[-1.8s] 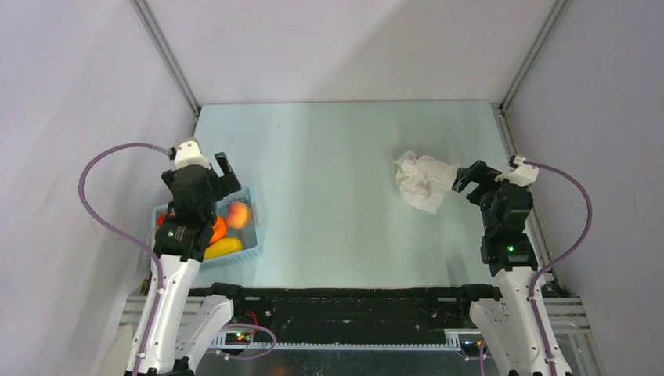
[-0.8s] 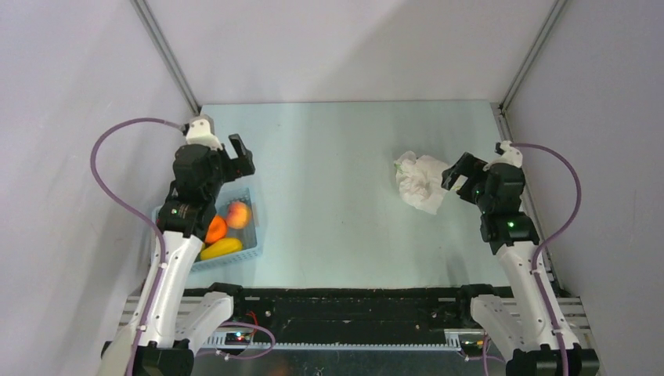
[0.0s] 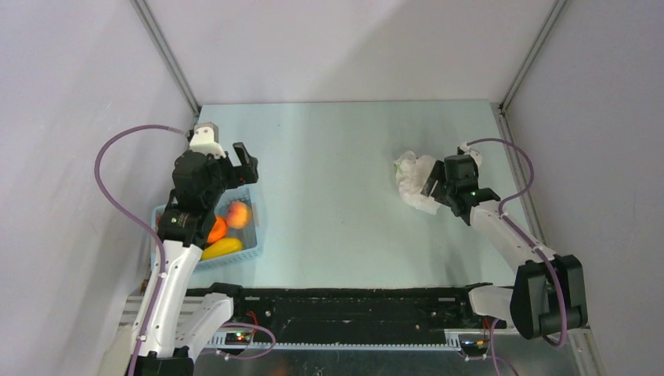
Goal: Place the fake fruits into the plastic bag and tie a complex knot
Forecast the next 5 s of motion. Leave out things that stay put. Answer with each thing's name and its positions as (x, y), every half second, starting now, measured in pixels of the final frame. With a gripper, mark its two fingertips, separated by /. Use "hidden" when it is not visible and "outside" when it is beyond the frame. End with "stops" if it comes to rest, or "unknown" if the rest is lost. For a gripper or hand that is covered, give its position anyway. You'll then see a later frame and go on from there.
white plastic bag: (423, 182) (403, 178) (382, 182) (361, 197) (345, 209) (349, 213) (342, 237) (341, 238) (343, 230) (355, 209) (370, 207)
robot's left gripper: (224, 163)/(254, 159) (235, 160)/(265, 159) (304, 166)/(327, 186) (318, 185)/(336, 205) (321, 188)/(333, 198) (333, 203)/(333, 203) (341, 221)/(341, 221) (340, 221)/(340, 221) (339, 222)/(339, 222) (314, 200)/(314, 200) (311, 199)/(311, 199)
robot's right gripper: (427, 188)/(448, 197) (429, 188)/(433, 189) (383, 196)/(383, 196) (362, 215)/(362, 215) (361, 214)/(361, 214) (370, 208)/(382, 203) (357, 214)/(375, 203) (347, 216)/(359, 207) (344, 216)/(348, 213) (400, 188)/(400, 188) (425, 203)/(426, 203)

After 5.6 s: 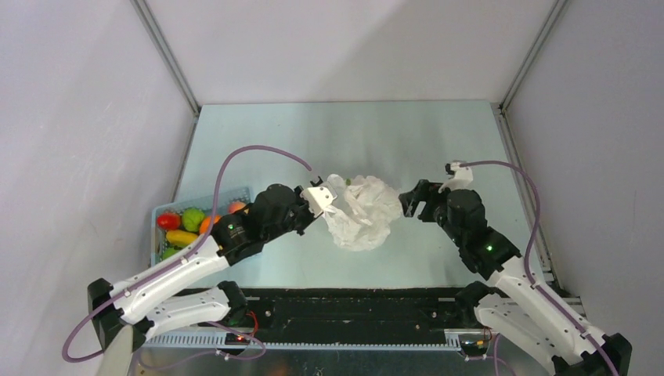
white plastic bag: (360, 211) (357, 212) (354, 213) (353, 214) (350, 215) (347, 216) (344, 206) (355, 193) (361, 191) (358, 193) (355, 195)
robot's left gripper: (319, 206)/(319, 206) (318, 205)/(318, 205) (318, 204)/(318, 204) (318, 206)/(318, 206) (318, 205)/(318, 205) (315, 204)/(315, 204) (306, 193)/(306, 193) (275, 144)/(308, 153) (306, 189)/(330, 184) (331, 190)/(352, 184) (343, 190)/(350, 189)
robot's right gripper: (400, 195)/(424, 196) (357, 218)/(370, 216) (356, 217)/(367, 216) (357, 214)/(369, 215) (347, 219)/(358, 220) (346, 221)/(353, 222) (358, 205)/(358, 205) (382, 176)/(382, 176) (375, 189)/(375, 189) (367, 198)/(367, 198) (371, 199)/(371, 199)

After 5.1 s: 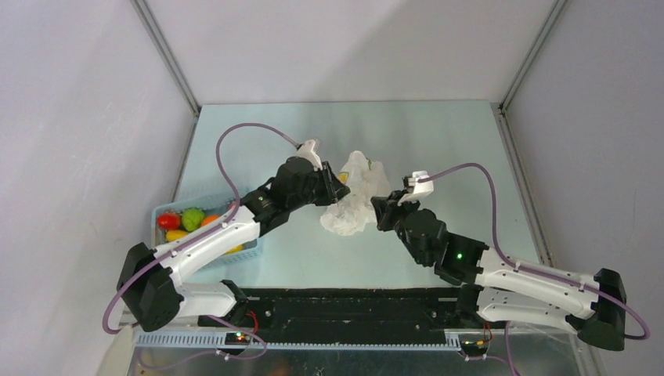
white plastic bag: (355, 195) (369, 169) (377, 183) (373, 190) (368, 191) (367, 188) (368, 182) (367, 179) (376, 175) (383, 177) (387, 185)
robot's left gripper: (345, 190)/(349, 189) (348, 167)/(348, 167) (342, 159)/(345, 163) (309, 157)/(340, 164) (314, 219)/(339, 213) (336, 228)/(355, 218) (345, 223)/(345, 223) (326, 204)/(326, 204) (313, 210)/(313, 210) (344, 198)/(344, 198) (354, 189)/(354, 189)
robot's right gripper: (374, 198)/(374, 198) (414, 181)/(414, 181) (386, 220)/(386, 220) (375, 223)/(375, 223) (369, 221)/(369, 221) (369, 220)/(369, 220) (379, 215)/(379, 215) (438, 181)/(438, 181) (461, 165)/(461, 165) (436, 163)/(462, 174) (393, 198)/(412, 203)

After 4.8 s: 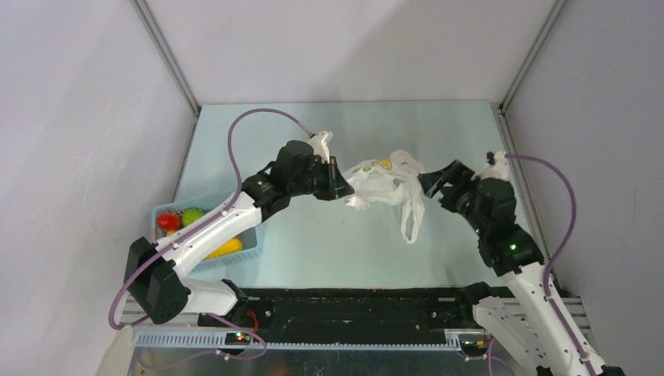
white plastic bag: (388, 185) (386, 186) (383, 186) (382, 188) (383, 190) (383, 191) (378, 192) (372, 190) (375, 185) stops
robot's left gripper: (353, 190)/(353, 190) (352, 189)/(352, 189) (348, 189)/(348, 189) (347, 190)/(347, 190) (327, 168)/(352, 182) (333, 190)/(360, 197) (341, 186)/(367, 186) (344, 194)/(359, 194) (347, 187)/(347, 187) (349, 186)/(349, 186) (354, 175)/(354, 175)
robot's right gripper: (419, 176)/(440, 187) (382, 202)/(409, 203) (379, 186)/(408, 174) (380, 178)/(385, 175) (386, 176)/(386, 176) (393, 168)/(393, 168) (389, 164)/(389, 164) (387, 164)/(387, 164) (397, 159)/(397, 159) (412, 158)/(440, 160) (396, 178)/(419, 180)

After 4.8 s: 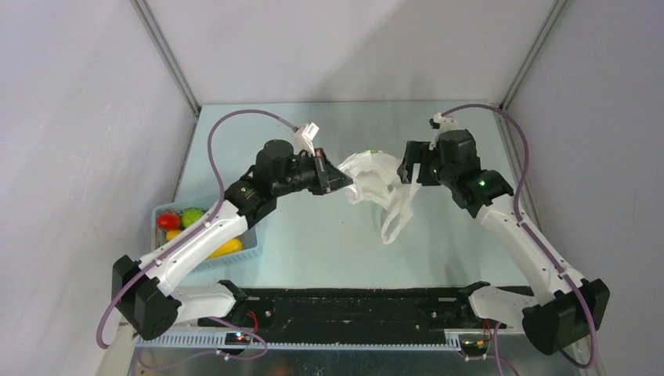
white plastic bag: (380, 184) (379, 183) (374, 182) (369, 181) (367, 179) (364, 187) (353, 206) (344, 211) (339, 214) (334, 212) (328, 202)
robot's left gripper: (352, 180)/(352, 180) (355, 174)/(355, 174) (355, 180)/(355, 180) (352, 181)/(352, 181) (300, 161)/(300, 161) (291, 179)/(298, 182) (287, 155)/(311, 173) (325, 179)/(347, 195) (329, 185)/(338, 192) (334, 194)/(334, 194) (328, 184)/(328, 184)
robot's right gripper: (400, 170)/(427, 170) (386, 183)/(401, 183) (368, 171)/(378, 172) (359, 174)/(379, 174) (382, 179)/(408, 182) (388, 179)/(415, 181) (369, 193)/(395, 186) (362, 195)/(388, 187) (356, 200)/(380, 190) (344, 211)/(361, 197) (342, 220)/(348, 208)

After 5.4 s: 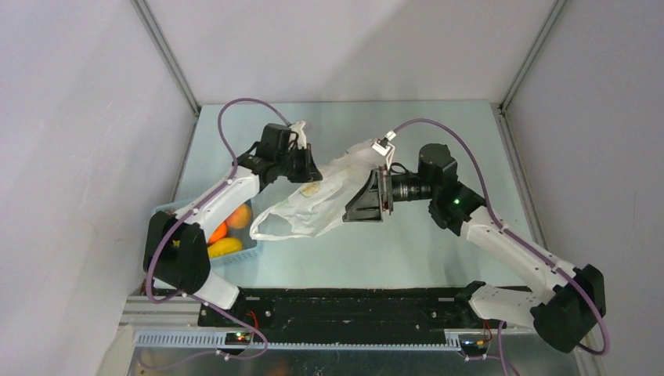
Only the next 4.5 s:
white plastic bag: (324, 194) (322, 194) (320, 194) (318, 195) (315, 197) (313, 194) (315, 193) (319, 188) (325, 183) (342, 166)
robot's left gripper: (321, 177)/(321, 177) (319, 171)/(319, 171) (317, 173)/(317, 173) (310, 168)/(310, 168) (305, 168)/(305, 168) (296, 169)/(296, 169) (299, 167)/(299, 167) (300, 167)/(300, 167) (299, 166)/(299, 166) (284, 164)/(284, 164)
robot's right gripper: (343, 217)/(345, 207) (349, 212)/(360, 199) (322, 231)/(338, 223) (336, 257)/(351, 249) (343, 278)/(354, 270) (359, 282)/(368, 273) (346, 220)/(372, 220) (334, 205)/(360, 210) (353, 193)/(365, 196) (400, 176)/(400, 176)

